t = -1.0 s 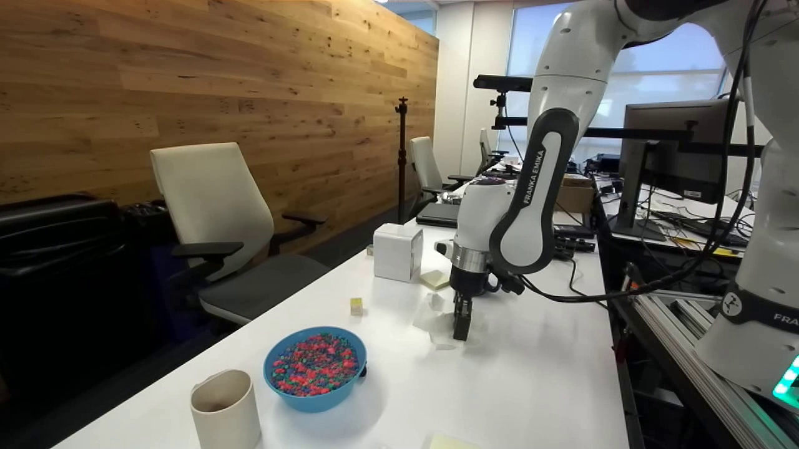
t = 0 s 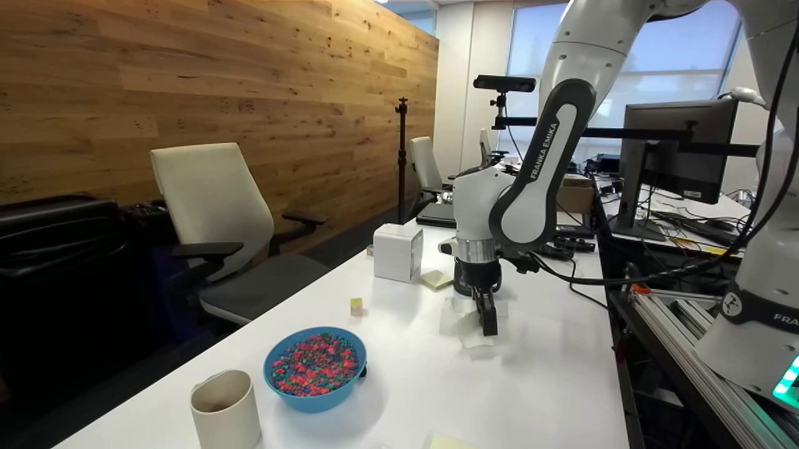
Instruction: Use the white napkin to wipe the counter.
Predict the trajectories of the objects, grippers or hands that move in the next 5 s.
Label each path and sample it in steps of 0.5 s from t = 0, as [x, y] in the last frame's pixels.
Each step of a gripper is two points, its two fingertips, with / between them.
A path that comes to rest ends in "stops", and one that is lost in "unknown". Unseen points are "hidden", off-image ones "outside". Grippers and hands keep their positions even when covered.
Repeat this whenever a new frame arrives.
white napkin: [472, 326] [465, 326] [458, 327] [456, 337] [462, 342] stops
gripper: [484, 331]/[484, 331] [480, 329]/[480, 329] [471, 319]/[471, 319] [466, 305]/[464, 316] [467, 295]/[462, 312] stops

